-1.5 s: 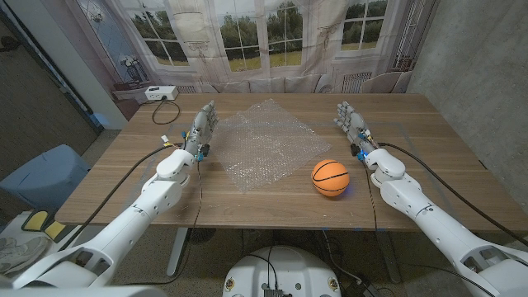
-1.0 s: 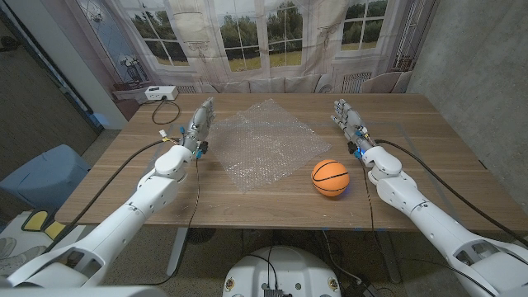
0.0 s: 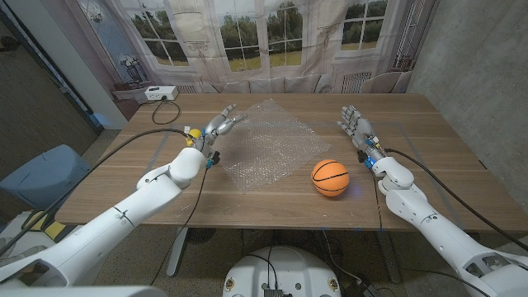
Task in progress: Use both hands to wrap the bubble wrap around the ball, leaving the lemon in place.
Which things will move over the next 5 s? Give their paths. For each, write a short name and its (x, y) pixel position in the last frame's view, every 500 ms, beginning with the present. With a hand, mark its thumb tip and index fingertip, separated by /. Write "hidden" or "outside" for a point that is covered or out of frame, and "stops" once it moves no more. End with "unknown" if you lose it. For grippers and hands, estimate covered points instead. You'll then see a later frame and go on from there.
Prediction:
clear bubble wrap sheet: (265, 144) (265, 144) (265, 144) (265, 144) (265, 144) (265, 144) (264, 144) (263, 146) (260, 144) (262, 134) (273, 128)
yellow lemon: (194, 138) (194, 138) (194, 138) (194, 138) (194, 138) (194, 138) (194, 138) (193, 138) (185, 137) (172, 132) (178, 138)
left robot hand: (247, 116)/(235, 106) (253, 131)/(243, 118) (259, 147)/(252, 130) (253, 157)/(255, 142) (251, 169)/(254, 154) (249, 175)/(254, 161) (246, 179)/(253, 165) (243, 182)/(252, 168) (249, 174)/(255, 165) (258, 162)/(262, 153) (268, 146)/(271, 138)
right robot hand: (338, 123)/(343, 107) (340, 124)/(346, 110) (343, 126)/(349, 112) (344, 128)/(350, 114) (344, 129)/(351, 115) (345, 130)/(353, 116) (346, 130)/(355, 116) (347, 130)/(356, 116) (349, 128)/(356, 114) (350, 125)/(356, 111) (349, 123)/(356, 108)

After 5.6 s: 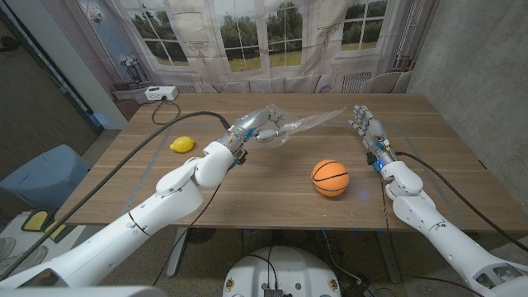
clear bubble wrap sheet: (288, 125) (301, 128) (310, 134) (314, 142) (316, 150) (311, 154) (312, 157) stops
small orange basketball: (330, 177) (330, 177) (330, 177) (330, 177) (331, 177) (334, 175) (338, 173) stops
yellow lemon: (182, 144) (183, 143) (184, 136) (186, 132) stops
left robot hand: (279, 134)/(283, 127) (288, 136)/(292, 131) (295, 142)/(301, 136) (303, 151)/(309, 142) (310, 160)/(317, 147) (320, 169)/(322, 148) (322, 157)/(326, 135) (318, 135)/(323, 113) (325, 138)/(326, 113) (332, 152)/(337, 126) (334, 165)/(343, 139)
right robot hand: (349, 121)/(356, 106) (353, 117)/(360, 101) (360, 113)/(366, 97) (364, 113)/(371, 98) (367, 114)/(375, 98) (368, 115)/(375, 99) (368, 115)/(375, 99) stops

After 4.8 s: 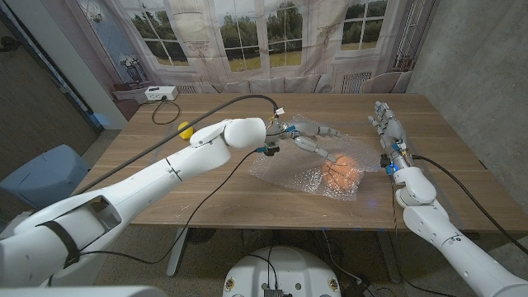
clear bubble wrap sheet: (314, 160) (315, 160) (317, 160) (322, 161) (323, 160) (323, 161) (323, 162) (321, 161) (318, 158) (319, 145) (324, 129)
small orange basketball: (341, 172) (341, 172) (342, 172) (346, 172) (346, 172) (346, 172) (346, 172) (345, 170) (342, 163) (342, 143) (346, 121)
left robot hand: (336, 161)/(345, 136) (332, 172)/(341, 143) (339, 174)/(345, 148) (343, 180)/(352, 150) (341, 180)/(350, 154) (341, 180)/(349, 153) (341, 179)/(348, 152) (342, 175)/(346, 148) (340, 165)/(342, 140) (341, 145)/(342, 121) (344, 123)/(344, 99)

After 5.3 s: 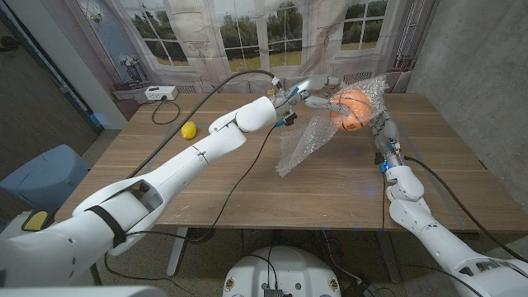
clear bubble wrap sheet: (330, 119) (335, 103) (328, 90) (311, 88) (301, 93) (303, 101) (302, 114) (295, 130) (291, 139) (286, 148) (281, 156)
small orange basketball: (351, 110) (352, 93) (344, 76) (321, 69) (307, 68) (302, 67) (301, 78) (301, 97) (299, 109) (296, 122) (291, 135)
left robot hand: (348, 111)/(346, 86) (346, 94)/(342, 70) (333, 79)/(327, 56) (311, 73)/(303, 53) (297, 73)/(289, 54) (292, 72)/(283, 54) (293, 81)/(284, 64) (295, 98)/(286, 81) (295, 108)/(286, 90) (294, 121)/(287, 100) (291, 134)/(289, 113)
right robot hand: (368, 119)/(375, 104) (361, 117)/(366, 102) (364, 102)/(353, 99) (361, 86)/(336, 94) (353, 81)/(328, 94) (339, 93)/(323, 102) (330, 104)/(319, 108) (325, 107)/(317, 113) (319, 111)/(311, 116) (311, 116)/(304, 121) (302, 121)/(297, 127)

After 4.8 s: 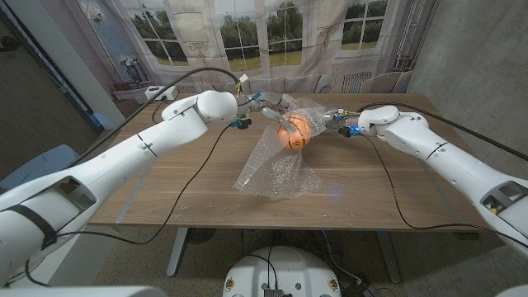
clear bubble wrap sheet: (282, 154) (278, 160) (275, 165) (272, 171) (272, 170) (272, 169) (272, 165) (273, 153) stops
small orange basketball: (294, 131) (288, 142) (285, 151) (283, 159) (283, 160) (283, 160) (284, 157) (285, 150) (288, 147) stops
left robot hand: (292, 130)/(289, 108) (289, 140)/(290, 120) (287, 151)/(290, 131) (285, 161)/(290, 140) (284, 161)/(291, 140) (283, 160)/(291, 140) (284, 158)/(293, 138) (287, 155)/(296, 134) (293, 143)/(302, 121) (299, 128)/(305, 104) (308, 97)/(306, 73)
right robot hand: (305, 120)/(299, 125) (298, 123)/(294, 130) (292, 126)/(288, 134) (285, 129)/(284, 137) (286, 113)/(287, 118) (286, 98)/(290, 100) (290, 85)/(295, 85) (300, 73)/(303, 76) (302, 69)/(304, 73) (304, 66)/(305, 71) (306, 63)/(307, 68)

